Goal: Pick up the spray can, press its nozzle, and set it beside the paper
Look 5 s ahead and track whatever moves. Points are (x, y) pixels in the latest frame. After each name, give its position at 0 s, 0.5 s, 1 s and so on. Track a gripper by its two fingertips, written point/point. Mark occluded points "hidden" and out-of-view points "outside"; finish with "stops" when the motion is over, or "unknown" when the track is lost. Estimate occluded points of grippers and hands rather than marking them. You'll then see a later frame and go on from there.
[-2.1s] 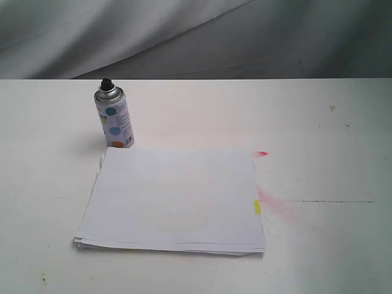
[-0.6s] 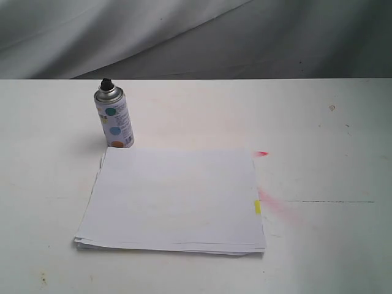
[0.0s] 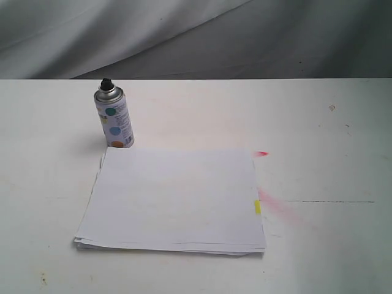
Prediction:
spray can with colored dots: (115, 116) (115, 116) (115, 116) (115, 116) (115, 116) (115, 116) (115, 116) (114, 116) (111, 115) (106, 107) (84, 78)
robot's left gripper: outside (24, 109)/(24, 109) (53, 122)/(53, 122) (62, 125)/(66, 125) (47, 128)/(99, 132) (55, 135)/(104, 135) (78, 128)/(122, 133) (94, 112)/(136, 118) (101, 118)/(137, 122) (103, 117)/(129, 119) (82, 68)/(113, 76)

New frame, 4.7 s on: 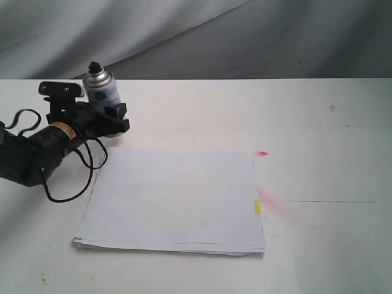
spray can with colored dots: (104, 102) (71, 62) (92, 81) (113, 101) (134, 121) (133, 126) (130, 129) stops
robot's left gripper: (98, 103)/(125, 105) (59, 61)/(93, 72) (88, 87)/(117, 113) (75, 97)/(98, 129) (113, 108)/(130, 145) (109, 115)/(124, 152) stops
robot's right gripper: outside outside outside outside outside outside outside outside outside (278, 10)/(278, 10) (199, 100)/(199, 100)

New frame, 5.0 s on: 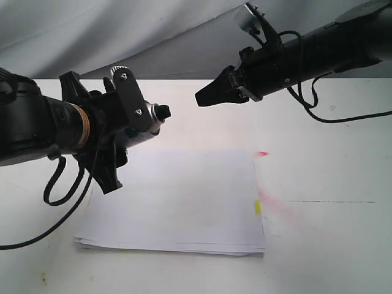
spray can with colored dots: (130, 132) (134, 141) (135, 142) (135, 142) (133, 142) (133, 142) (130, 143) (125, 145) (130, 143) (134, 142) (134, 142)
robot's left gripper: (109, 118)/(123, 155) (113, 130)/(126, 166) (113, 130)/(126, 165) (113, 130)/(126, 165) (112, 130)/(125, 166) (113, 130)/(126, 165) (110, 131)/(124, 166) (105, 133)/(118, 169) (104, 133)/(118, 169) (113, 130)/(127, 165) (113, 130)/(127, 165)
robot's right gripper: (199, 100)/(199, 100) (185, 109)/(185, 109) (183, 111)/(183, 111) (171, 121)/(171, 121) (170, 126)/(170, 126) (167, 121)/(167, 121) (164, 120)/(164, 120) (155, 123)/(155, 123) (155, 123)/(155, 123) (178, 115)/(178, 115) (177, 115)/(177, 115)

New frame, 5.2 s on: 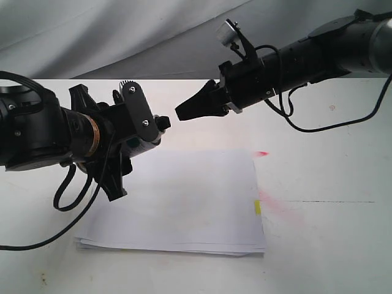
spray can with colored dots: (134, 142) (121, 99) (81, 63) (60, 49) (69, 70) (89, 93) (98, 109) (97, 114) stops
robot's left gripper: (113, 130)/(127, 165) (100, 92)/(129, 120) (43, 39)/(84, 47) (61, 57)/(98, 60) (60, 74)/(91, 77) (83, 95)/(110, 99) (93, 111)/(119, 115) (90, 114)/(115, 117) (89, 114)/(115, 118) (87, 112)/(117, 117) (58, 57)/(101, 67)
robot's right gripper: (177, 114)/(177, 114) (217, 70)/(217, 70) (227, 61)/(227, 61) stops

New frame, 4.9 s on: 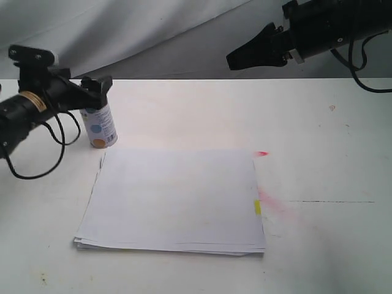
robot's left gripper: (71, 71)/(110, 79) outside outside outside outside outside outside stops
robot's right gripper: (228, 63)/(228, 63) (228, 63)/(228, 63) (243, 33)/(243, 33) (267, 0)/(267, 0) outside (388, 82)/(388, 82) (347, 162)/(347, 162) (345, 178)/(345, 178) outside outside outside

